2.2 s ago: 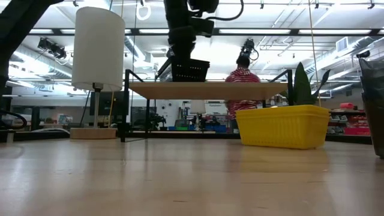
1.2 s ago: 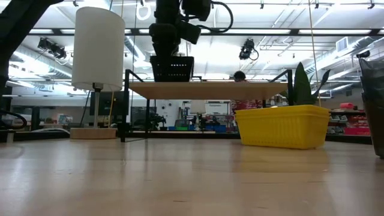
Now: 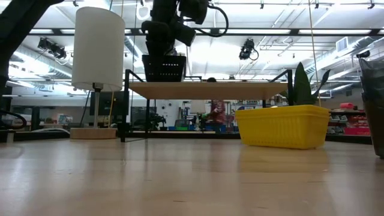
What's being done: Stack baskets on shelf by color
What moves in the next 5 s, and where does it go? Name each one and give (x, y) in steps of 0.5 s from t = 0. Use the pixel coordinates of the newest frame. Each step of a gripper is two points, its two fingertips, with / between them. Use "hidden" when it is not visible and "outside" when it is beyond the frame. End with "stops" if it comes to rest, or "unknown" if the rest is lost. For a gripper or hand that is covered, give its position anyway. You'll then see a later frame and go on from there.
black perforated basket stack: (164, 70) (163, 69) (162, 69) (161, 69) (159, 69) stops
robot's left gripper: (157, 75)/(157, 75) (157, 74)/(157, 74) (157, 72)/(157, 72) (147, 78)/(147, 77) (147, 75)/(146, 74) (148, 73)/(145, 71) (148, 44)/(149, 38) outside outside outside outside
robot's right gripper: outside outside outside outside outside outside outside outside outside/(271, 5) (288, 31)/(281, 40) (303, 64)/(290, 72)

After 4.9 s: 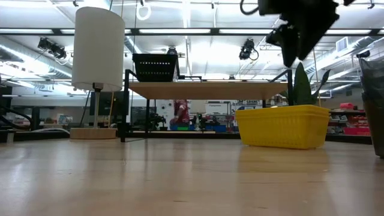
yellow basket stack: (283, 127) (283, 127) (283, 127) (283, 127) (283, 127) (292, 126) (281, 90) (271, 54) (253, 35) (253, 52) (241, 65)
robot's right gripper: (300, 59)/(287, 67) (308, 78)/(294, 84) (322, 100)/(302, 104) (325, 115)/(303, 118) (326, 124)/(307, 126) (319, 124)/(314, 125) (299, 101)/(297, 101) (298, 33)/(295, 35) (258, 4)/(257, 6) (248, 36)/(247, 36) (234, 55)/(234, 55)

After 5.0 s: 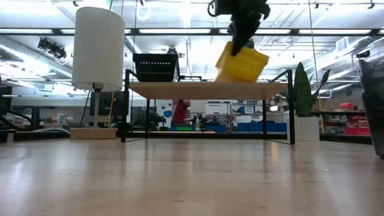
yellow basket stack: (241, 65) (229, 66) (217, 66) (214, 68) (214, 68) (214, 68) (201, 68) (195, 68) stops
robot's right gripper: (234, 55)/(234, 55) (217, 56)/(217, 56) (204, 51)/(204, 52) (209, 40)/(210, 44) (233, 60)/(237, 61) (243, 73)/(246, 75) (223, 72)/(226, 74) (215, 67)/(216, 69) (229, 68)/(229, 70) (246, 44)/(244, 49) (289, 42)/(286, 49)

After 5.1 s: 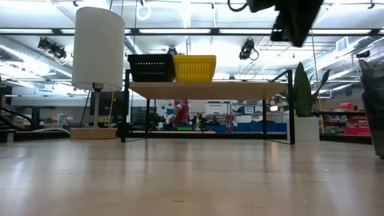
translucent gray basket stack: (380, 108) (380, 108) (380, 108) (380, 108) (379, 108) (374, 106) (342, 80) (303, 46) (265, 13) (263, 28) (261, 46)
robot's right gripper: (301, 40)/(297, 47) (343, 19)/(332, 36) outside/(372, 52) outside outside outside (355, 84)/(354, 85) (300, 39)/(299, 40) (249, 27)/(249, 28) (245, 40)/(245, 41) (244, 54)/(244, 55)

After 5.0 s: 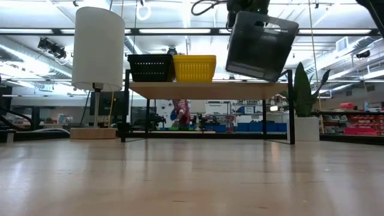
translucent gray basket stack: (261, 46) (260, 52) (255, 55) (251, 57) stops
robot's left gripper: outside outside outside outside outside outside outside outside outside (100, 9)/outside (100, 26)/(98, 16)
robot's right gripper: (244, 54)/(244, 55) (242, 65)/(242, 65) (236, 64)/(235, 64) (236, 65)/(235, 65) (235, 64)/(234, 64) (235, 46)/(235, 46) (227, 2)/(228, 7) outside outside outside outside

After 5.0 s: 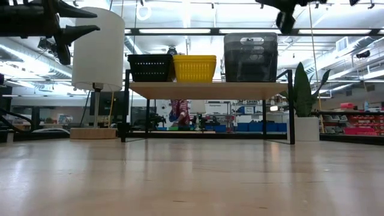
robot's left gripper: (100, 26)/(98, 16) (100, 27)/(98, 17) (101, 33)/(99, 23) (101, 35)/(100, 24) (101, 35)/(100, 24) (100, 52)/(100, 42) (95, 72)/(97, 63) (94, 76)/(96, 67) (95, 75)/(94, 71) stops
robot's right gripper: outside (273, 7)/(272, 8) (290, 15)/(290, 15) (300, 24)/(300, 24) (298, 36)/(298, 36) (294, 58)/(294, 58) stops

